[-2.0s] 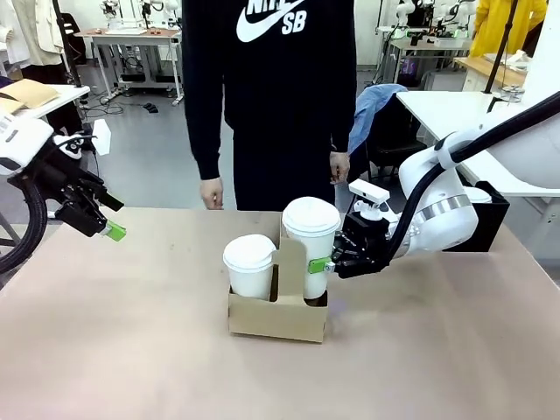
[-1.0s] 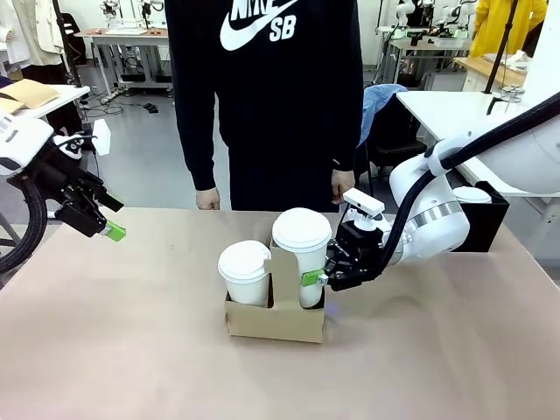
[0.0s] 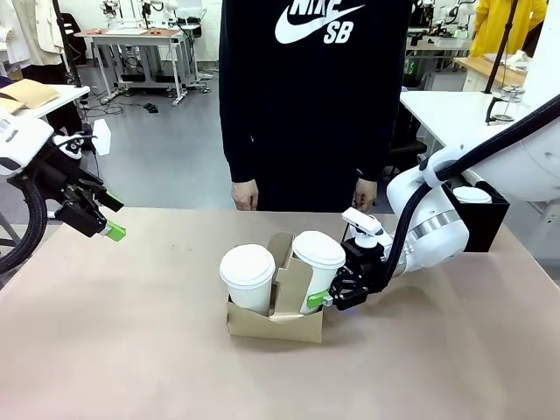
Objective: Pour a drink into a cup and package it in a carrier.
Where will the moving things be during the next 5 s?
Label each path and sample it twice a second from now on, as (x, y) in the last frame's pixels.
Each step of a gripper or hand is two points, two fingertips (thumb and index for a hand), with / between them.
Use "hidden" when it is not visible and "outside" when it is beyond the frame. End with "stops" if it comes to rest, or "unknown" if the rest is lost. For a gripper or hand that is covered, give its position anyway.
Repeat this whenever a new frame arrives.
white lidded paper cup: (314, 275) (316, 270) (321, 261) (319, 267) (308, 279) stops
robot's right gripper: (285, 278)/(307, 301) (287, 272)/(308, 297) (291, 260)/(313, 288) (289, 270)/(310, 296) (285, 272)/(305, 299) (291, 261)/(312, 292) (314, 261)/(332, 292) (373, 244)/(376, 274) (397, 239)/(389, 263) (411, 249)/(399, 270) (411, 250)/(399, 271)

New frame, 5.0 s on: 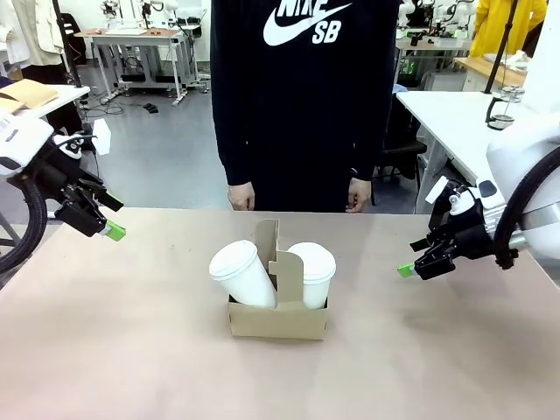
white lidded paper cup: (310, 281) (310, 281) (310, 281) (305, 252) (327, 178) (403, 133) (457, 122) (511, 110) (537, 117) stops
white lidded paper cup: (248, 280) (248, 280) (248, 280) (248, 251) (295, 177) (405, 135) (443, 123) (480, 111) (508, 115) stops
brown cardboard cup carrier: (278, 290) (278, 290) (278, 290) (275, 262) (309, 186) (400, 139) (446, 128) (493, 117) (518, 121) stops
hand on the left: (252, 209)/(246, 213) (289, 163)/(283, 171) (286, 236)/(272, 251) (291, 217)/(285, 227) (330, 138)/(321, 144) (417, 94)/(412, 103) (470, 88)/(467, 96) (523, 81)/(522, 88) (543, 87)/(544, 94) (523, 86)/(519, 96) (442, 147)/(436, 154)
hand on the right: (349, 207)/(354, 211) (351, 207)/(355, 211) (355, 199)/(359, 203) (333, 168)/(334, 172) outside outside outside outside outside outside outside

